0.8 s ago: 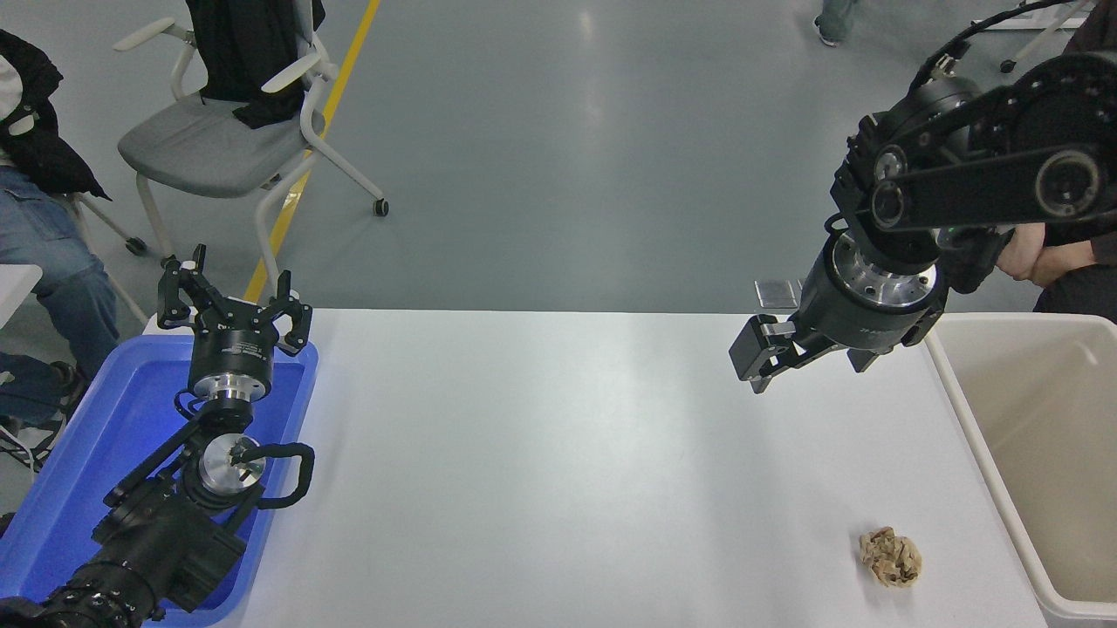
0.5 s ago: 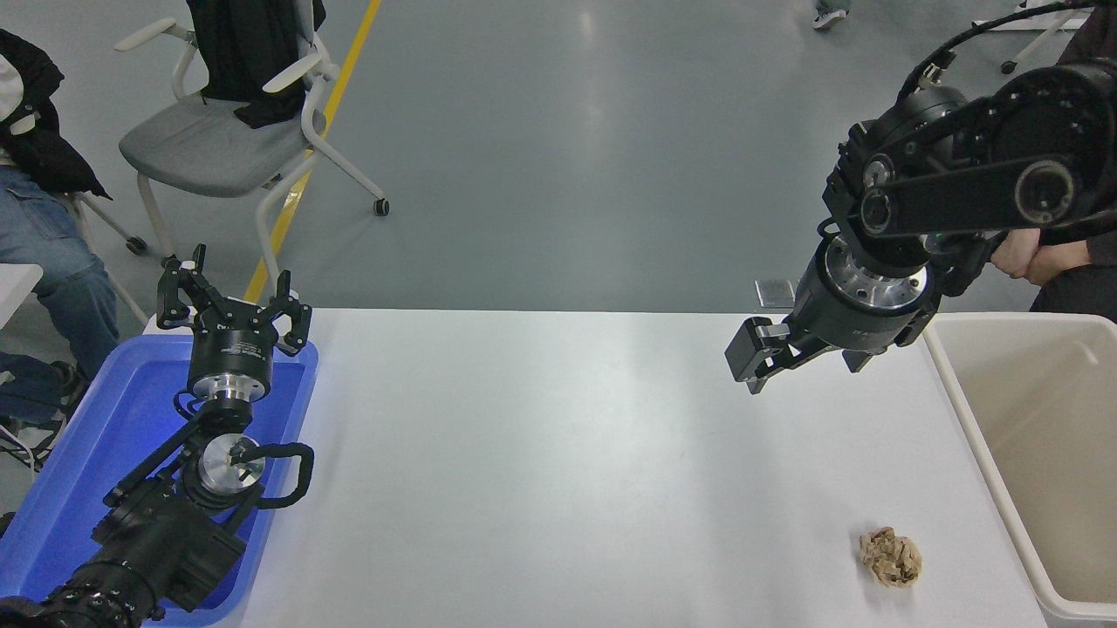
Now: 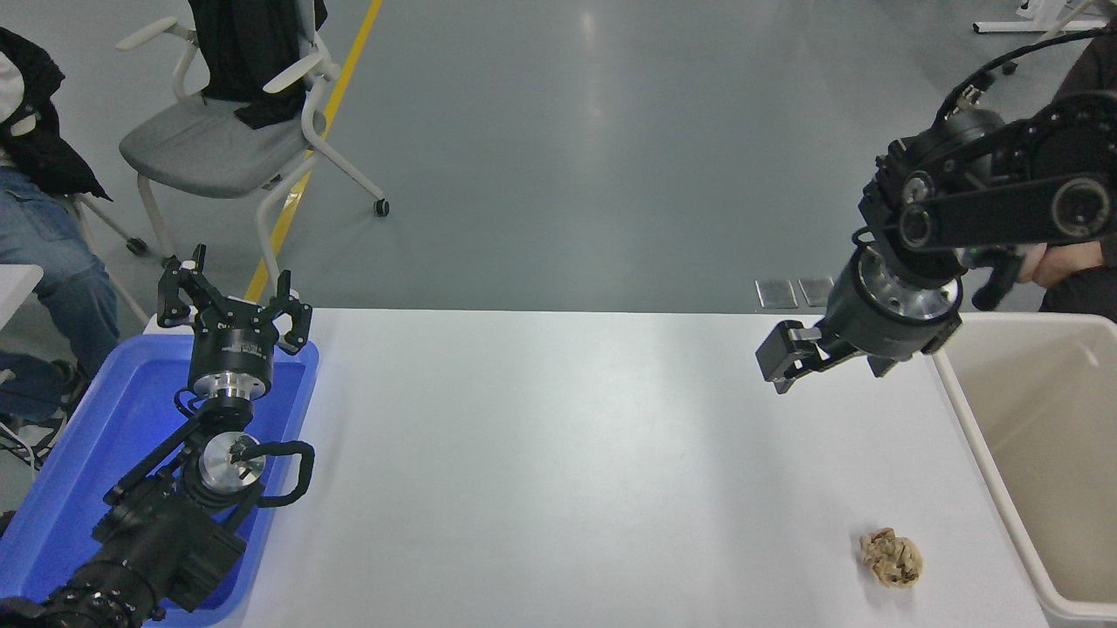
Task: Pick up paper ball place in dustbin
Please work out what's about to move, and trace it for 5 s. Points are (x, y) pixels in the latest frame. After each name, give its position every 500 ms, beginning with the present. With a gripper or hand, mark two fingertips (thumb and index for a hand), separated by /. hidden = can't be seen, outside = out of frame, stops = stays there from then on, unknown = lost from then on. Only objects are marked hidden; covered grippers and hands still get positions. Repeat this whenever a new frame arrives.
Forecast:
crumpled brown paper ball: (890, 556) (890, 556) (890, 556) (890, 556) (893, 558) (919, 539) (959, 500) (1032, 375) (1073, 325) hidden hidden
robot's right gripper: (777, 380)/(866, 365) (879, 457)/(964, 454) (892, 543)/(971, 550) (879, 555)/(955, 562) (877, 554)/(923, 559) (896, 555)/(896, 555) (963, 490)/(963, 490) (1031, 360)/(1031, 360) (1068, 315)/(1068, 315) outside outside

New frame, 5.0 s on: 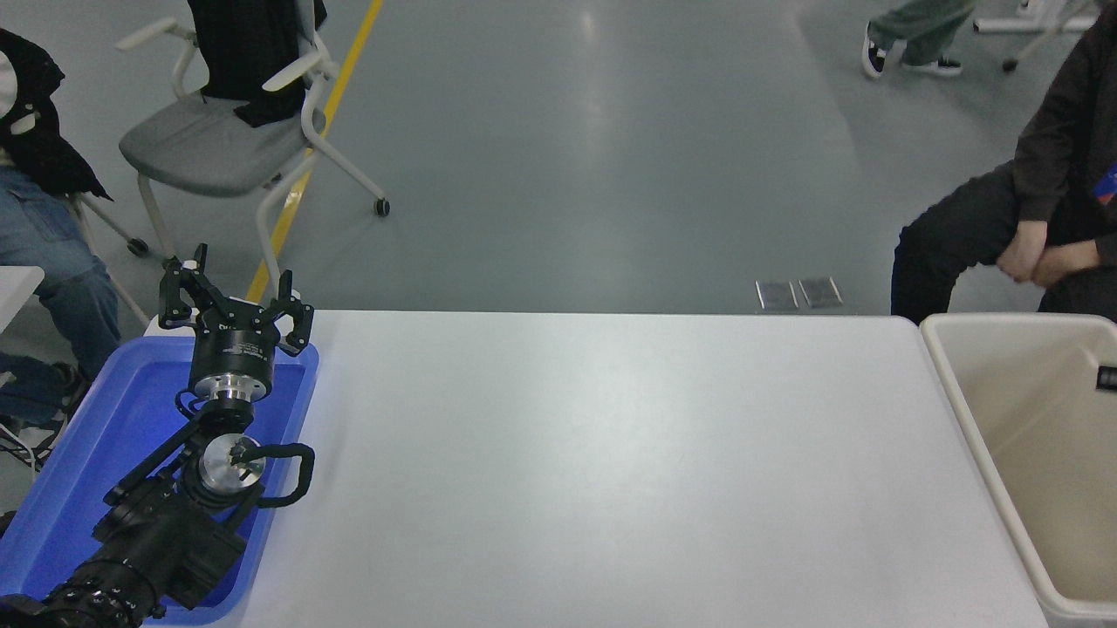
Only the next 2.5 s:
human hand on the right: (1038, 265)/(1044, 286) (1038, 265)/(1042, 286) (1037, 264)/(1041, 285) (1039, 262)/(1042, 286) (1059, 275)/(1057, 306) (1098, 354)/(1101, 375)
robot's right gripper: outside (1037, 455)/outside (1004, 427)/(1074, 469) (933, 317)/(955, 377) (832, 229)/(797, 293) (798, 245)/(739, 289)

